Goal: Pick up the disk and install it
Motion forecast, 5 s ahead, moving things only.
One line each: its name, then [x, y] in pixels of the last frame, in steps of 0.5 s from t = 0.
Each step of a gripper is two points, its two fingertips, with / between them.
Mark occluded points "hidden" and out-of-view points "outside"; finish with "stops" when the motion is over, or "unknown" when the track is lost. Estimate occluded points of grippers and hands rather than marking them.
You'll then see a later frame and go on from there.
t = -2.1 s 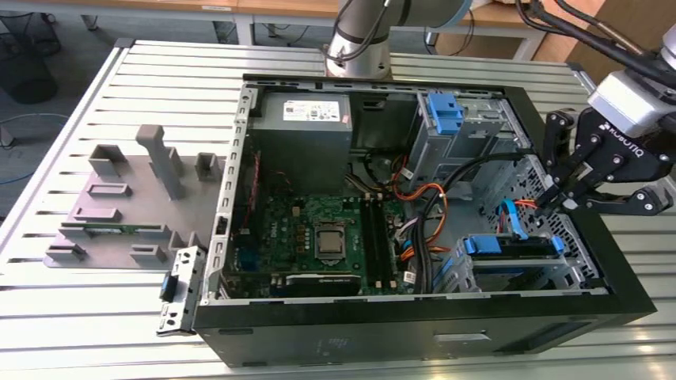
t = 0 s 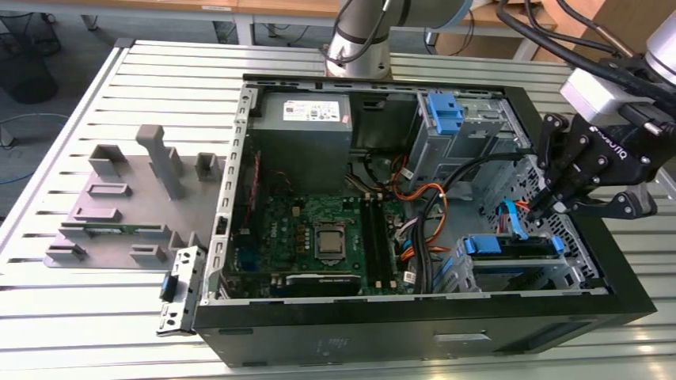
black power connector with orange wires: [533, 212] [533, 214] [533, 216] [533, 217] [533, 220] [532, 223] [532, 225] [532, 227] stops
gripper: [540, 207]/[543, 212] [540, 208]/[544, 213] [541, 211]/[544, 216] [541, 213]/[544, 218] [542, 215]/[545, 220] [541, 217]/[544, 222] [540, 219]/[543, 224] [540, 222]/[543, 227] [541, 225]/[543, 230] stops

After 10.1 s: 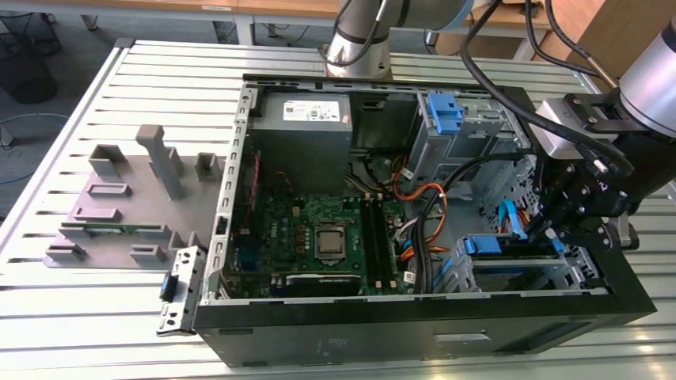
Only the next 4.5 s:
gripper: [537, 232]/[540, 237] [536, 232]/[539, 238] [536, 233]/[539, 238] [535, 231]/[539, 239] [536, 228]/[541, 239] [541, 223]/[547, 234] [546, 217]/[553, 229] stops

